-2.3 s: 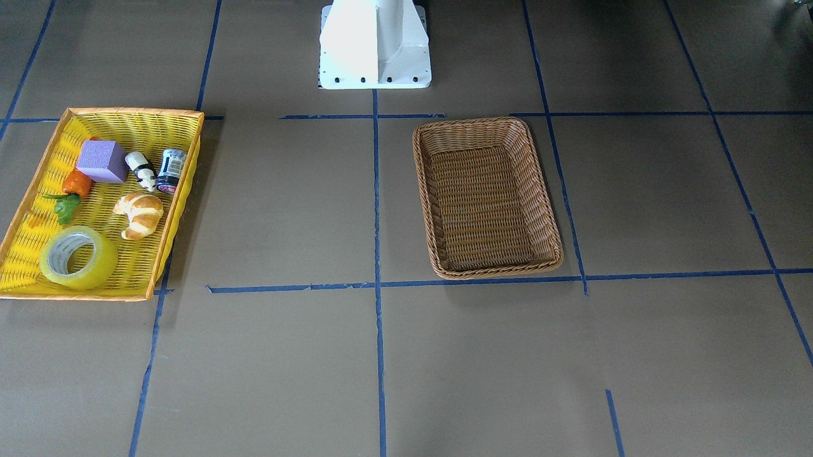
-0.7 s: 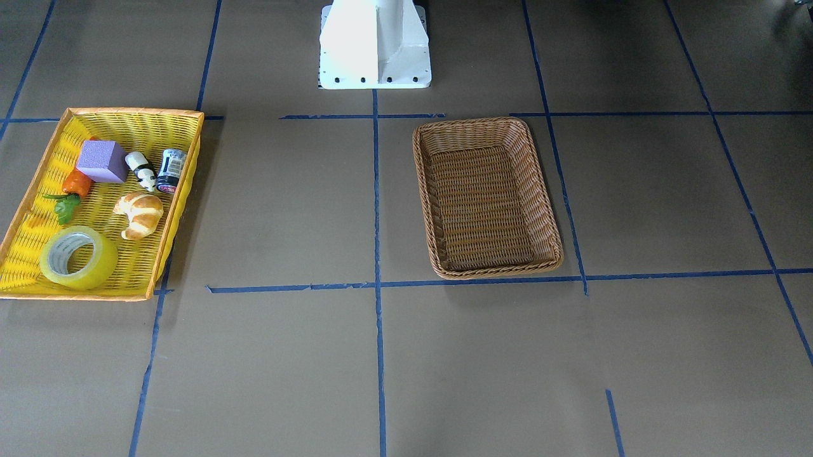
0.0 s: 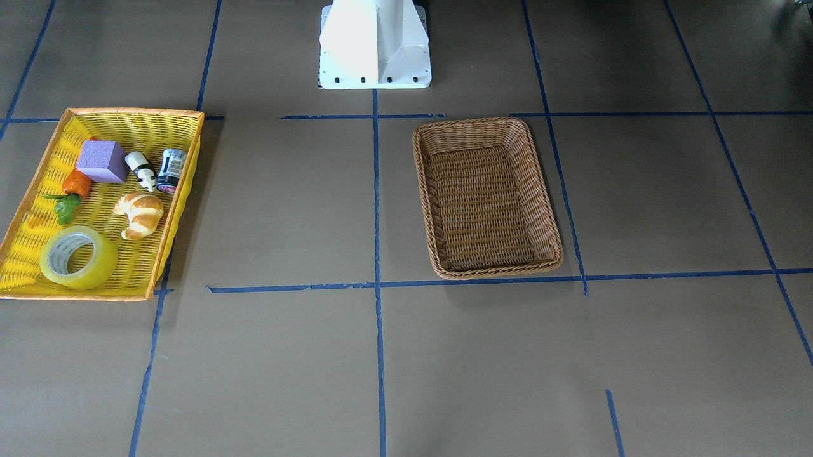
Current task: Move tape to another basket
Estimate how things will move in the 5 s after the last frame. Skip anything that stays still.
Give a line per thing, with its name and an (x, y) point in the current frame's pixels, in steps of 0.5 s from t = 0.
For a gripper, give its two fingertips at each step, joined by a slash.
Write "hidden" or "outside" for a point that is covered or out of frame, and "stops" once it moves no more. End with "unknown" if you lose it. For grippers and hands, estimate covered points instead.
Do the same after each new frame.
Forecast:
yellow tape roll: (79, 258) (79, 258) (79, 258) (79, 258) (79, 258) (79, 257) (79, 254) (80, 251) (103, 232) (131, 211) (189, 185)
robot's left gripper: outside outside outside outside outside outside outside outside outside outside (792, 171)/(760, 169)
robot's right gripper: outside outside (26, 223)/outside (64, 243)/(18, 246) (82, 247)/(36, 249) (84, 249)/(38, 251) (80, 251)/(45, 252) (67, 253)/(58, 253) (53, 243)/(44, 243) (98, 215)/(90, 216) (187, 192)/(181, 192)

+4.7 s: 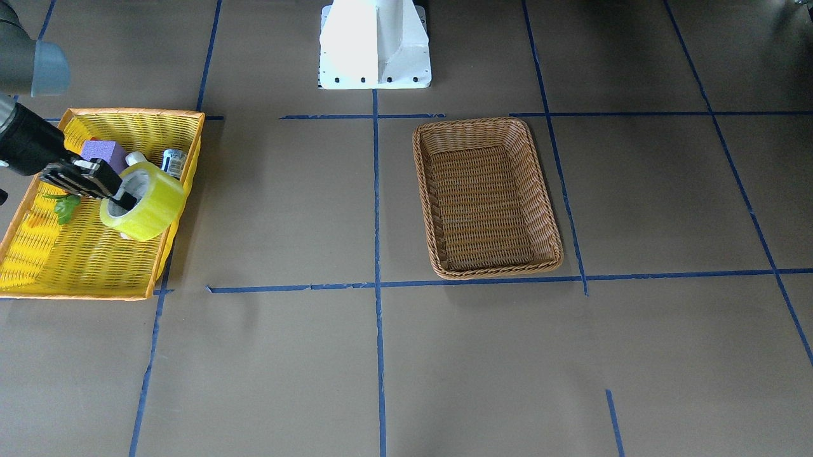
yellow tape roll: (142, 202) (224, 173) (274, 118) (316, 62) (354, 11) (368, 7) (382, 3) (392, 1) (400, 1) (408, 0) (426, 1)
robot's left gripper: outside/(810, 159) (735, 171)/(707, 169) (641, 149)/(626, 142) (556, 101)/(554, 84) (458, 33)/(464, 7) (421, 3)/outside outside outside outside outside outside
robot's right gripper: (137, 204)/(130, 204) (219, 178)/(213, 179) (270, 130)/(265, 132) (309, 68)/(306, 73) (351, 14)/(348, 20) (364, 3)/(361, 10) outside/(376, 4) outside/(389, 3) outside/(391, 1) outside/(382, 8) outside/(374, 16)

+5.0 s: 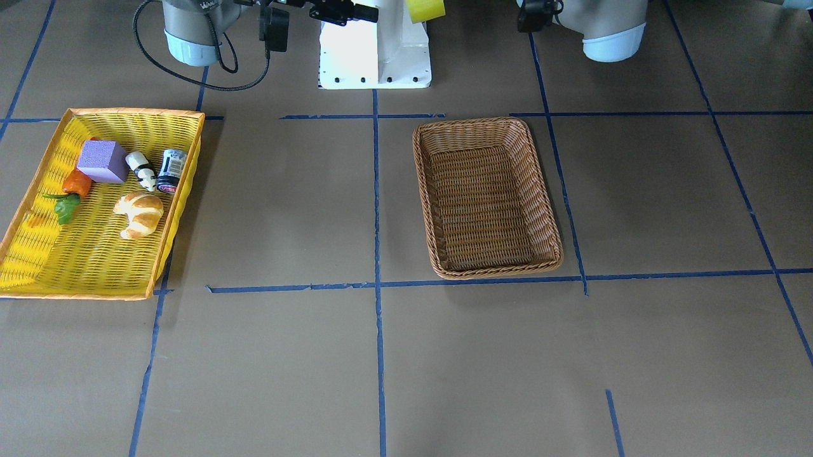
yellow tape roll: (426, 1) (445, 45) (464, 89) (478, 146) (484, 180) (482, 194) stops
robot's left gripper: outside (422, 21)/(422, 21) (435, 85)/(435, 85) (452, 146)/(452, 146) (456, 187)/(455, 187) (463, 187)/(462, 187) (482, 178)/(452, 174) (553, 158)/(504, 149) (666, 178)/(614, 167) (784, 197)/(732, 190) outside
robot's right gripper: outside/(374, 16) (353, 42)/(329, 73) (290, 141)/(250, 159) (188, 195)/(134, 206) (82, 202)/(21, 217) (42, 196)/outside (23, 192)/outside outside outside outside outside

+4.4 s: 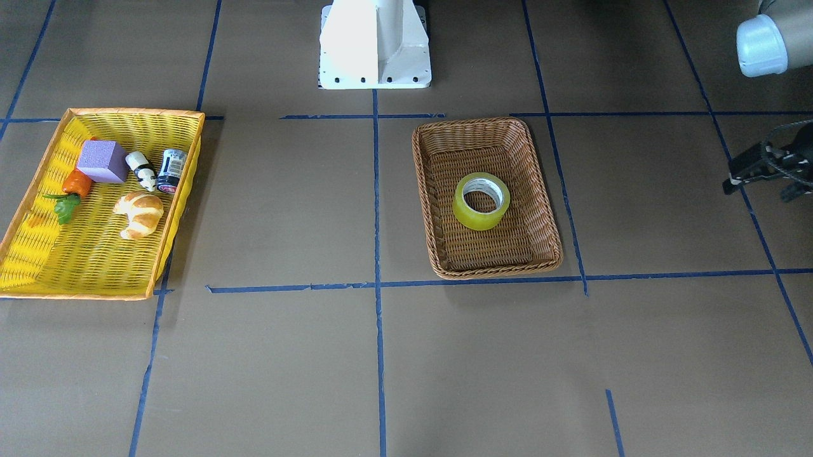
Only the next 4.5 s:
robot's left gripper: (770, 194)/(718, 187) outside/(812, 196) outside outside outside stops

